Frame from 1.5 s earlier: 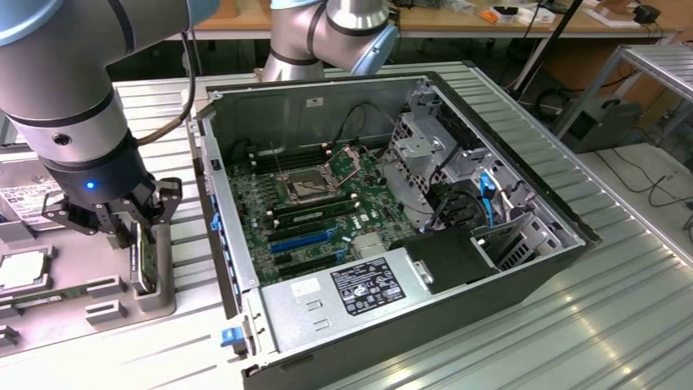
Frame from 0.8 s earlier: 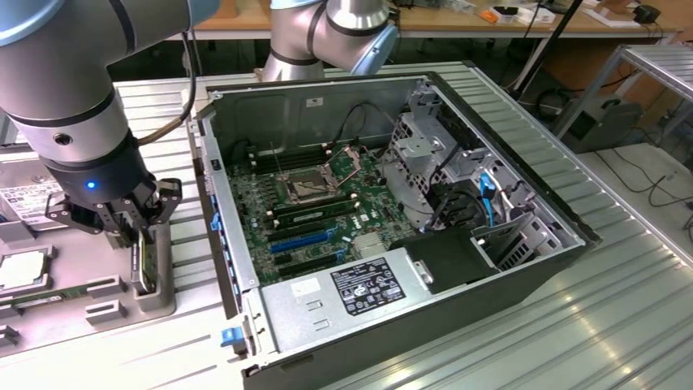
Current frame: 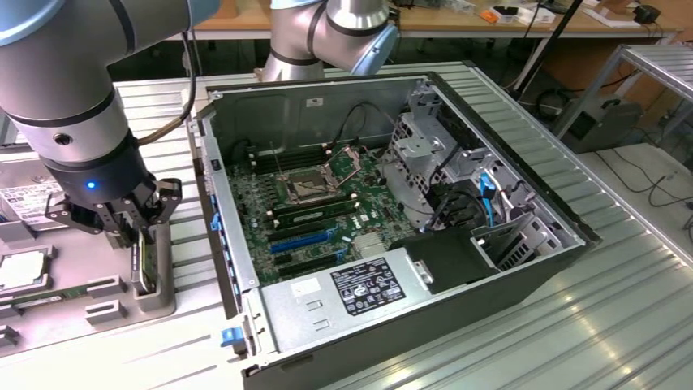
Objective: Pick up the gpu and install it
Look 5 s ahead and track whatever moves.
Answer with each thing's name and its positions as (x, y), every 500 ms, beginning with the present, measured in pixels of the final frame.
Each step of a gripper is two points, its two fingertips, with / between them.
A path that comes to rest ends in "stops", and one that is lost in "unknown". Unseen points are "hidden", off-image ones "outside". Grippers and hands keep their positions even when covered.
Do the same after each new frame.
graphics card: (143, 250) (142, 249) (142, 248) (141, 246) (139, 243) (138, 240) (136, 237) (134, 234) (133, 231) stops
black two-finger gripper: (129, 245)/(149, 242) (128, 244)/(149, 241) (128, 243)/(148, 240) (126, 240)/(147, 236) (124, 236)/(146, 233) (122, 232)/(144, 229) (120, 229)/(143, 226) (118, 226)/(141, 222) (116, 222)/(139, 219) stops

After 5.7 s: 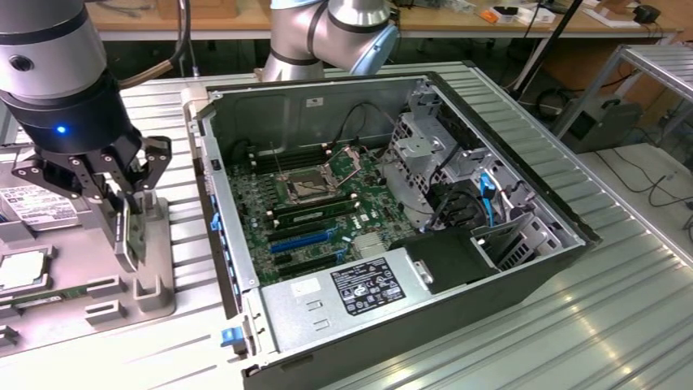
graphics card: (131, 227) (129, 224) (126, 219) (123, 214) (122, 211) (120, 209) (119, 208) (118, 206) (116, 202) (113, 196) (109, 188)
black two-finger gripper: (115, 218)/(137, 214) (112, 213)/(135, 210) (110, 208)/(133, 205) (106, 202)/(130, 199) (104, 198)/(128, 195) (103, 196)/(127, 193) (102, 194)/(126, 191) (101, 192)/(125, 188) (98, 187)/(122, 183) (94, 180)/(119, 176) (91, 172)/(116, 169)

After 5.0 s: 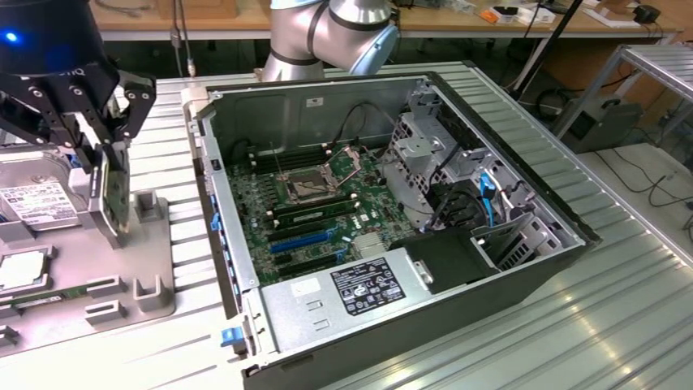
graphics card: (109, 188) (105, 180) (101, 172) (98, 164) (94, 155) (92, 151) (92, 151) (94, 150) (101, 148) (111, 147) (120, 145)
black two-finger gripper: (91, 172)/(116, 169) (87, 163)/(112, 159) (83, 153)/(109, 150) (78, 144)/(105, 141) (74, 134)/(102, 132) (71, 129)/(100, 127) (71, 129)/(100, 127) (74, 129)/(102, 127) (81, 128)/(109, 126) (91, 128)/(119, 126) (99, 127)/(128, 125)

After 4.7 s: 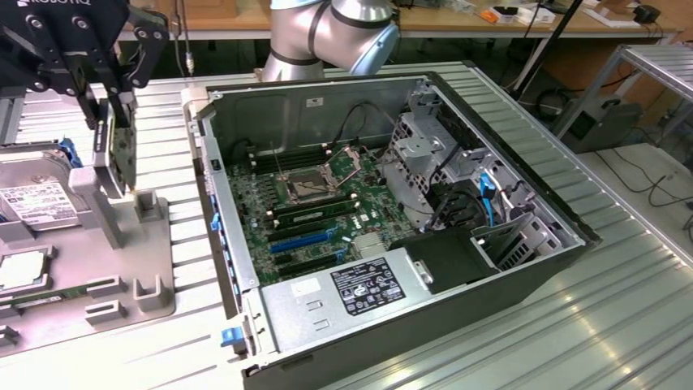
graphics card: (115, 146) (123, 144) (125, 144) (128, 143) (134, 142) (141, 141) (148, 140) (155, 139) (161, 138) (169, 136) (176, 135)
black two-finger gripper: (94, 128)/(122, 126) (103, 127)/(131, 125) (104, 127)/(132, 125) (108, 126)/(136, 124) (114, 126)/(142, 124) (121, 125)/(149, 123) (128, 124)/(156, 122) (136, 123)/(163, 121) (143, 122)/(170, 120) (151, 122)/(177, 120) (159, 121)/(185, 119)

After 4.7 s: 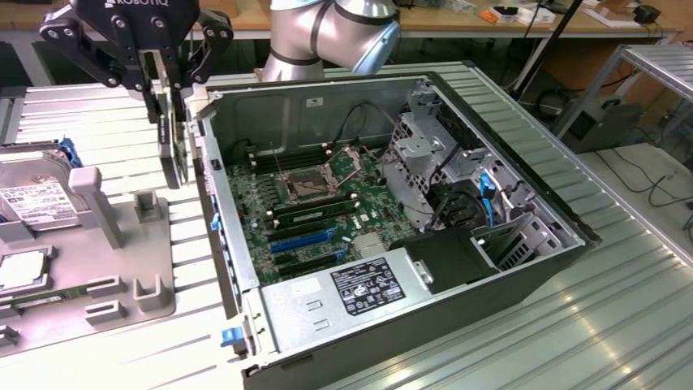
graphics card: (172, 135) (179, 134) (186, 133) (193, 131) (200, 129) (207, 128) (214, 127) (225, 126) (239, 124) (247, 124) (254, 122)
black two-finger gripper: (154, 121)/(180, 119) (162, 121)/(188, 119) (170, 120)/(196, 118) (177, 120)/(202, 117) (185, 119)/(210, 116) (193, 118)/(217, 115) (200, 117)/(225, 115) (211, 116)/(236, 114) (225, 115)/(248, 112) (233, 113)/(256, 111) (240, 113)/(264, 110)

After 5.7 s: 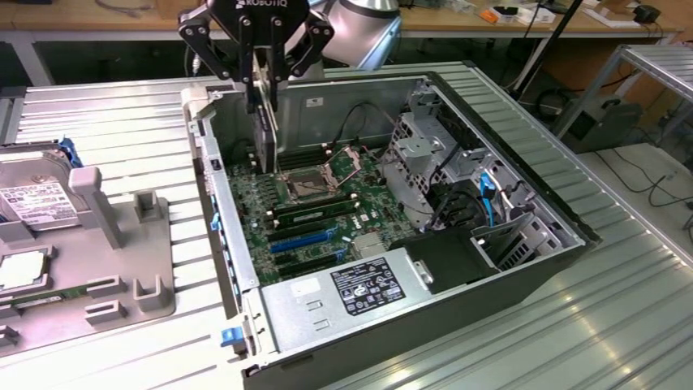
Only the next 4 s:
graphics card: (265, 121) (275, 121) (284, 120) (292, 119) (298, 118) (304, 118) (311, 117) (317, 116) (323, 115)
black two-finger gripper: (251, 112)/(274, 109) (261, 111)/(284, 109) (270, 110)/(293, 108) (278, 109)/(301, 107) (284, 109)/(306, 106) (290, 108)/(312, 106) (297, 107)/(319, 105) (303, 106)/(325, 104) (309, 105)/(330, 103)

